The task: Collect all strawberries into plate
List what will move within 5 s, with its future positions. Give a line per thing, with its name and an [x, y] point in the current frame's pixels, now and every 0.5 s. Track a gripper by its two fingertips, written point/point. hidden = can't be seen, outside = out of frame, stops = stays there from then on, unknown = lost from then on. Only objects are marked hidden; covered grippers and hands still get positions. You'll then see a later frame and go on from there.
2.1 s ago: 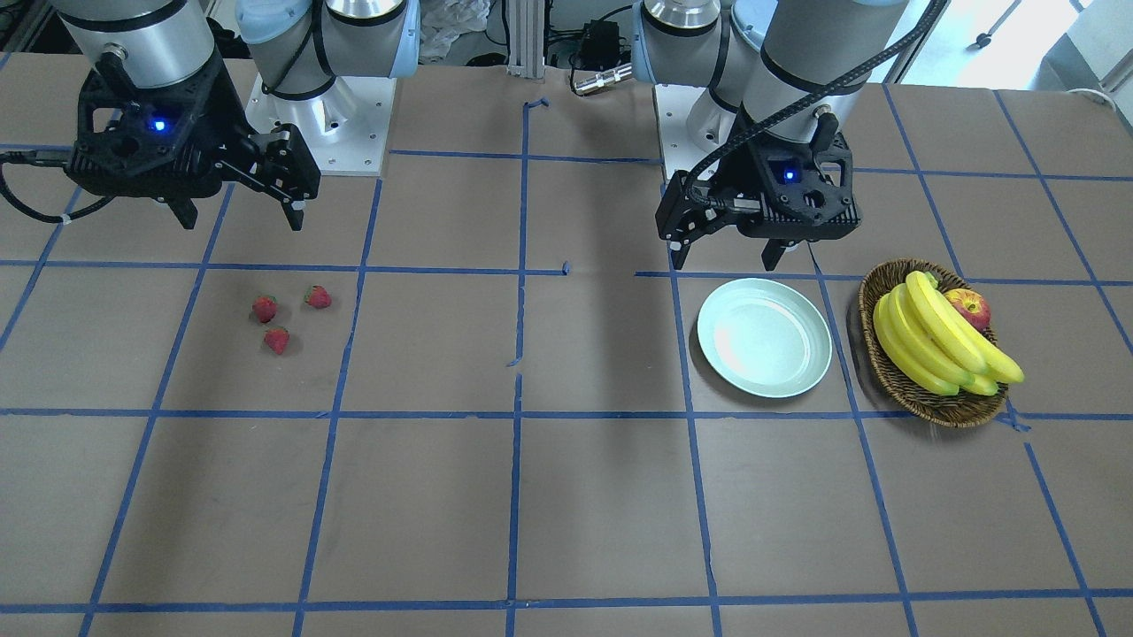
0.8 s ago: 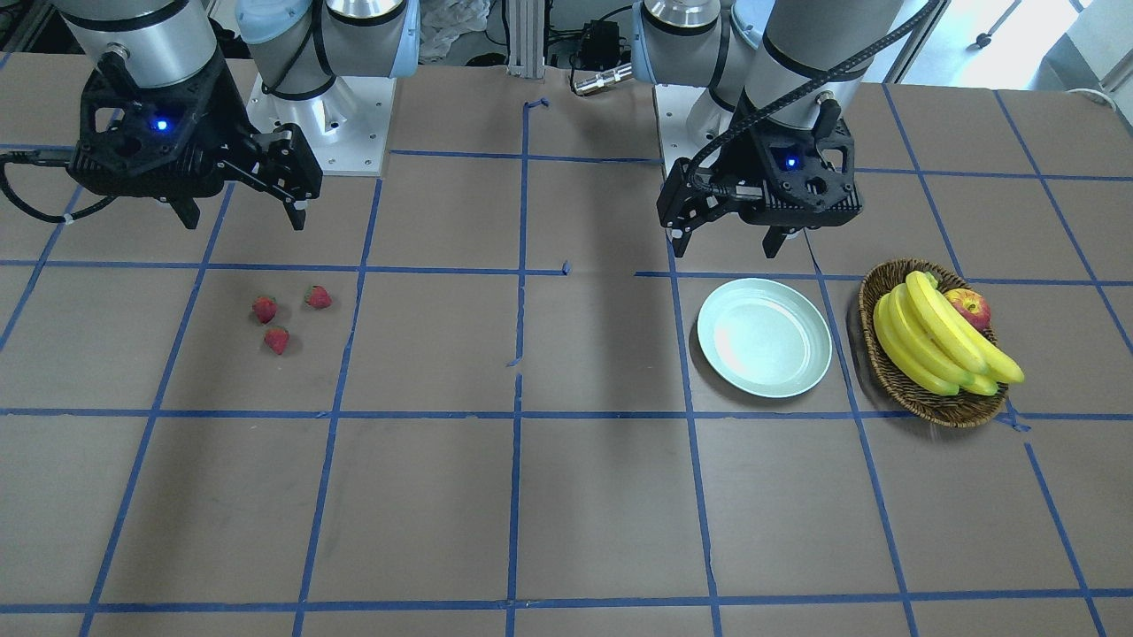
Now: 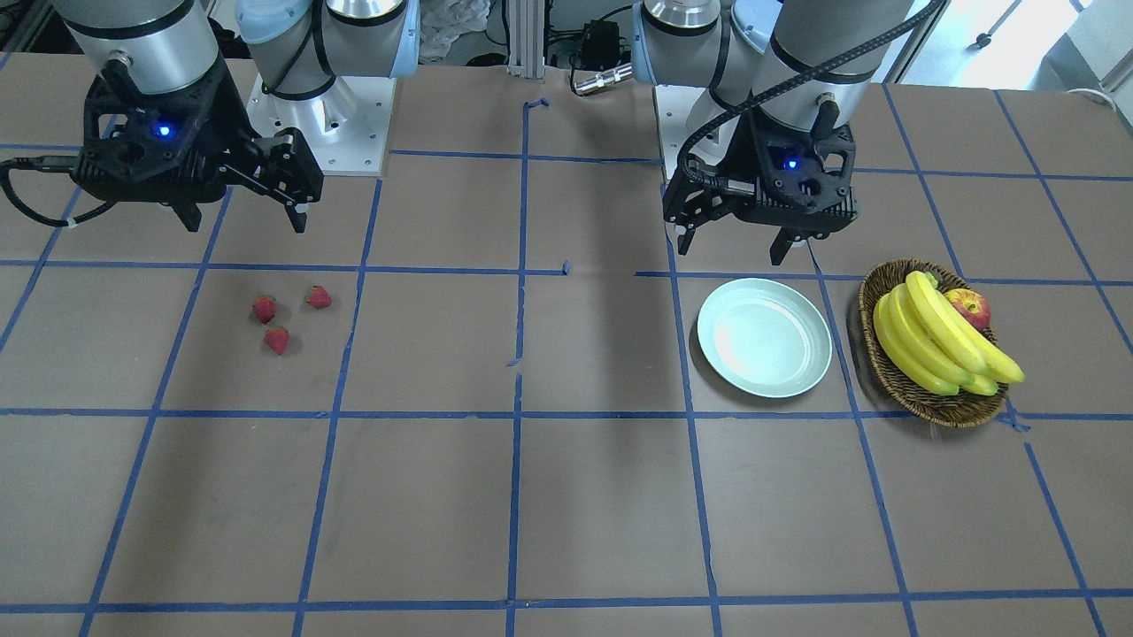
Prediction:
red strawberry: [319, 297] [319, 297] [319, 297] [319, 297] [319, 297] [319, 297] hidden hidden hidden hidden [556, 301]
robot's right gripper: [298, 226]/[201, 224] [300, 269]/[210, 268] [322, 306]/[251, 308] [346, 295]/[285, 290] [350, 299]/[293, 297] [331, 306]/[307, 305] [371, 334]/[347, 332] [529, 337]/[506, 334] [571, 309]/[549, 307] [571, 301]/[522, 300] [472, 351]/[411, 343]

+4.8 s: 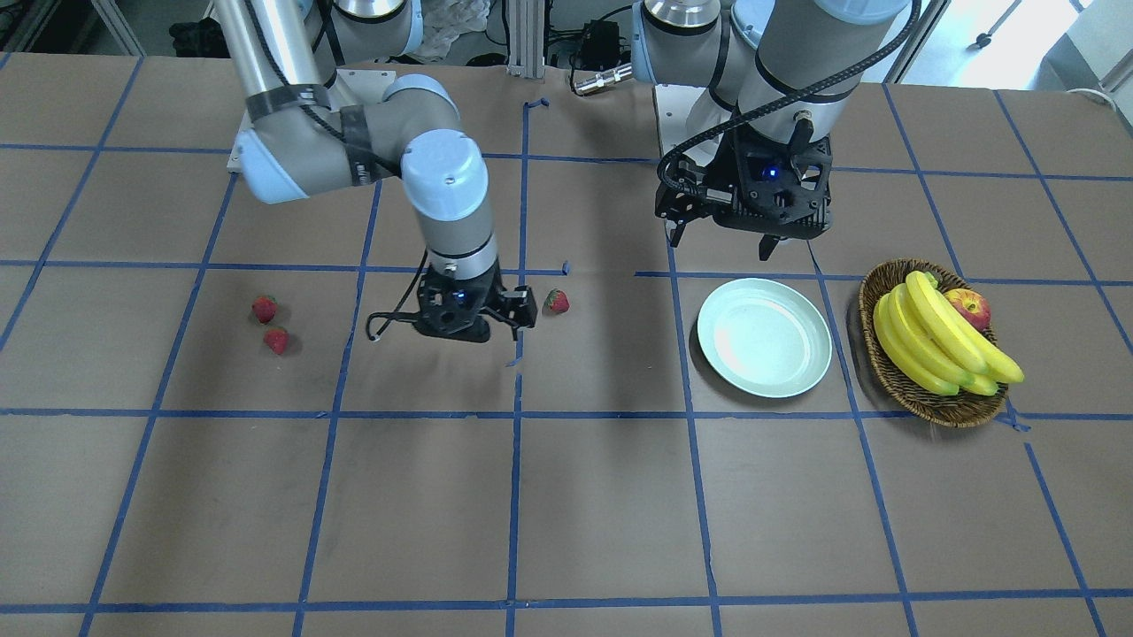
red strawberry: [276, 340] [276, 340] [276, 340] [276, 340] [276, 340] [311, 354] [403, 369] [494, 372] [523, 367] [553, 363] [556, 363]
robot's right gripper: [516, 333]/[457, 326] [388, 355]/[323, 352] [311, 335]/[245, 344] [313, 331]/[251, 342] [296, 334]/[262, 339] [300, 352]/[277, 354] [428, 371]/[405, 369] [546, 368]/[525, 365] [569, 356]/[537, 351] [530, 371]/[469, 360] [372, 365]/[306, 360]

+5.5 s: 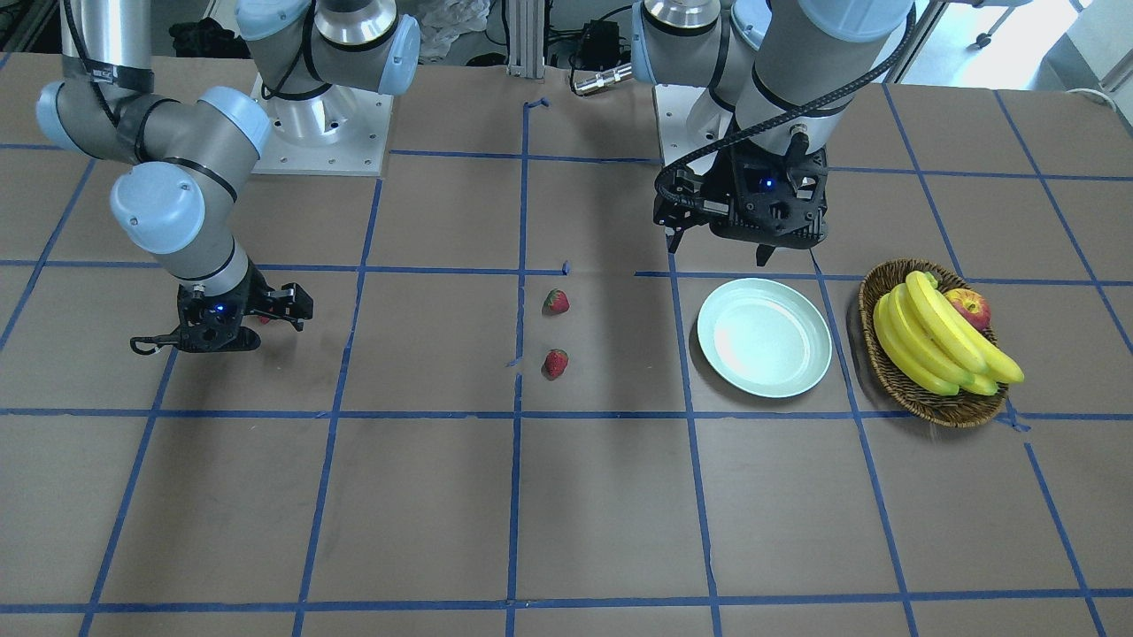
red strawberry: [264, 308] [264, 308] [264, 308] hidden hidden hidden hidden [609, 340] stops
robot's right gripper: [298, 327]/[235, 329] [295, 314]/[234, 317] [285, 309]/[259, 311] [301, 329]/[278, 329] [434, 359]/[412, 357] [569, 334]/[547, 330] [608, 330]/[587, 327] [623, 327]/[572, 322] [490, 325]/[422, 319] [340, 279]/[258, 282] [300, 245]/[207, 248]

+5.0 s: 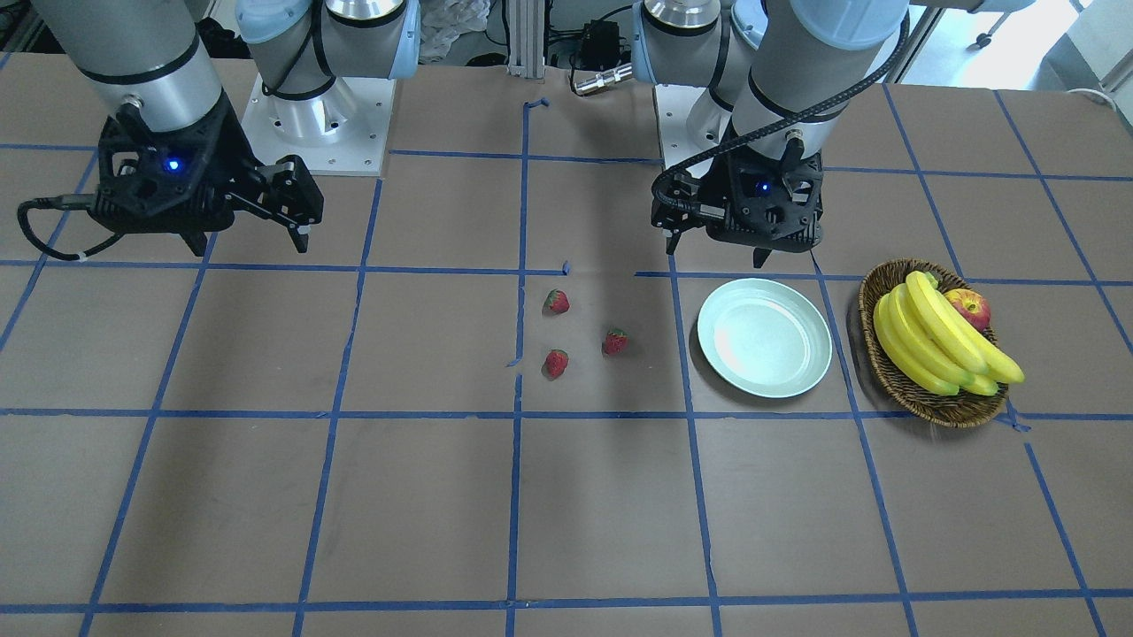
red strawberry: [614, 341] [614, 341] hidden hidden hidden hidden hidden hidden [804, 359] stops
robot's left gripper: [752, 261]/[674, 249] [713, 314]/[641, 305] [660, 347]/[597, 339] [646, 340]/[593, 336] [629, 342]/[608, 340] [665, 344]/[644, 342] [754, 331]/[733, 327] [774, 327]/[725, 320] [693, 339]/[629, 337] [609, 356]/[550, 355] [585, 366]/[541, 364]

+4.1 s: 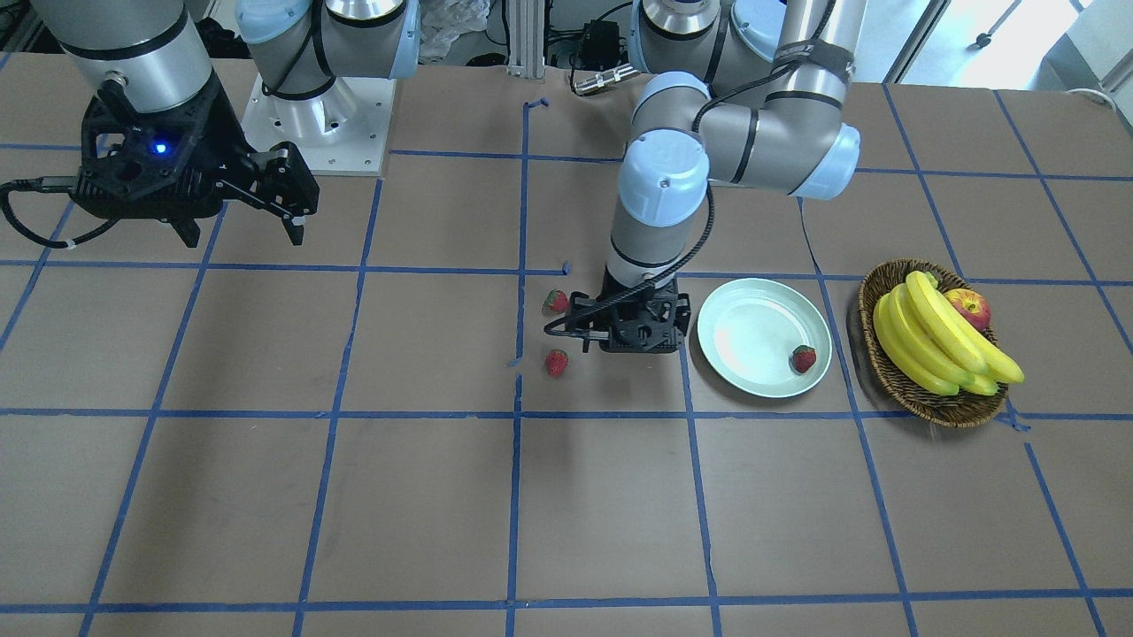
red strawberry: [556, 363] hidden hidden hidden hidden hidden [772, 299] stops
robot's left gripper: [659, 345]/[596, 345] [599, 359]/[544, 358] [578, 368]/[547, 367] [610, 360]/[589, 359] [723, 334]/[702, 331] [779, 324]/[747, 320] [720, 329]/[659, 325] [619, 300]/[559, 299] [589, 306]/[536, 304] [574, 310]/[550, 309] [648, 319]/[627, 319]

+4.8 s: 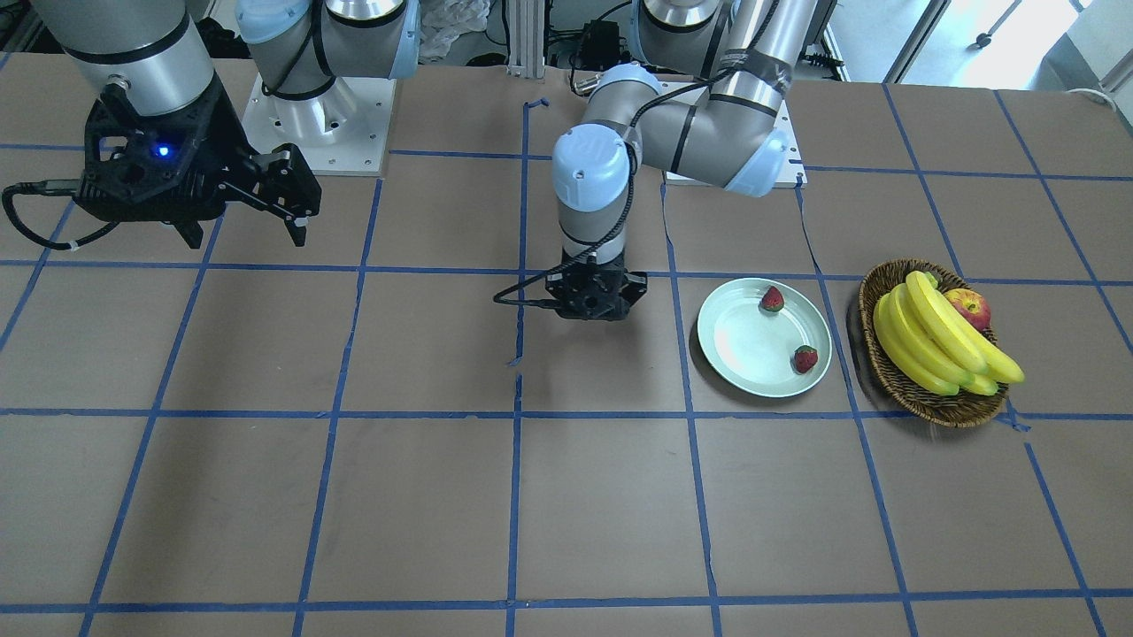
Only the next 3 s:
robot's left gripper: [607, 314]/[587, 313] [722, 323]/[701, 321] [765, 319]/[716, 317] [811, 313]/[741, 310] [866, 272]/[779, 268] [857, 255]/[770, 252] [839, 257]/[756, 260]

